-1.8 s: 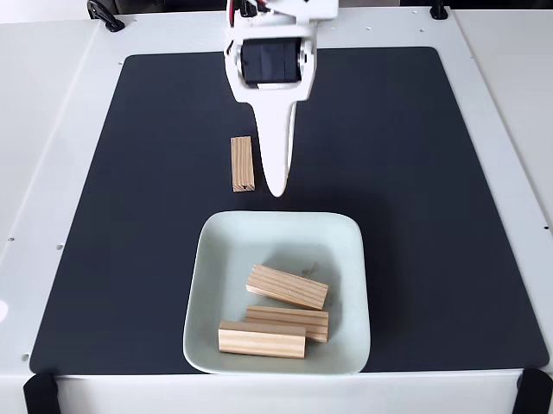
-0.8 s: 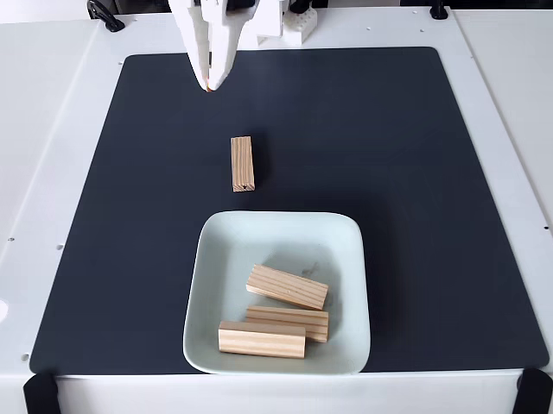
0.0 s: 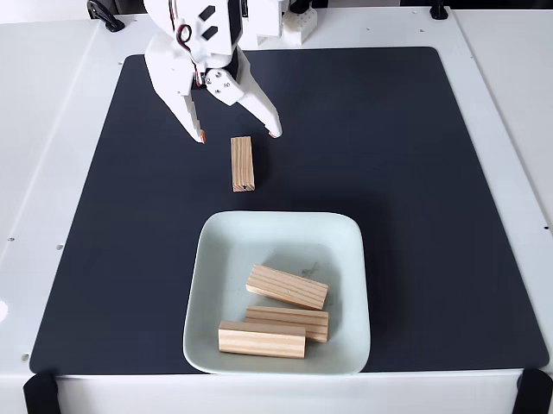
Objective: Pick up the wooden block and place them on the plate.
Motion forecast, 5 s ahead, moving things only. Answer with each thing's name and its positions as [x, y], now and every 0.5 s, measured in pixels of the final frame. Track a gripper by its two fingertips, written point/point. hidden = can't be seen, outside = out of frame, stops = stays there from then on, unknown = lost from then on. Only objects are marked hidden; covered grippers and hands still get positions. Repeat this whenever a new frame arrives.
wooden block: [243, 164] [243, 164] [243, 164] [243, 164] [243, 164] [243, 164] [243, 164] [237, 147] [230, 127] [223, 106] [222, 35]
gripper: [205, 144]/[265, 149] [221, 142]/[282, 141] [224, 150]/[283, 149] [224, 161]/[280, 161] [223, 168]/[280, 167] [227, 171]/[284, 170] [235, 173]/[293, 171] [238, 175]/[271, 175] [241, 174]/[253, 174] [229, 145]/[240, 147] [234, 23]/outside

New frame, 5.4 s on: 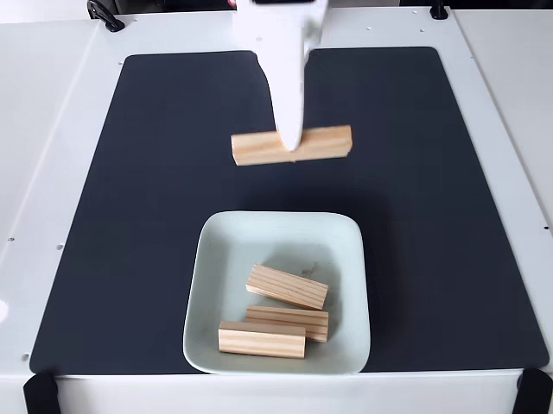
wooden block: [292, 145] [289, 256] [290, 265] [288, 297] stops
gripper: [288, 163]/[288, 158] [292, 261]/[289, 266] [294, 254]/[290, 261] [293, 243]/[271, 289] [283, 191]/[282, 192] outside outside [297, 68]/[296, 64] [285, 98]/[284, 97] stops

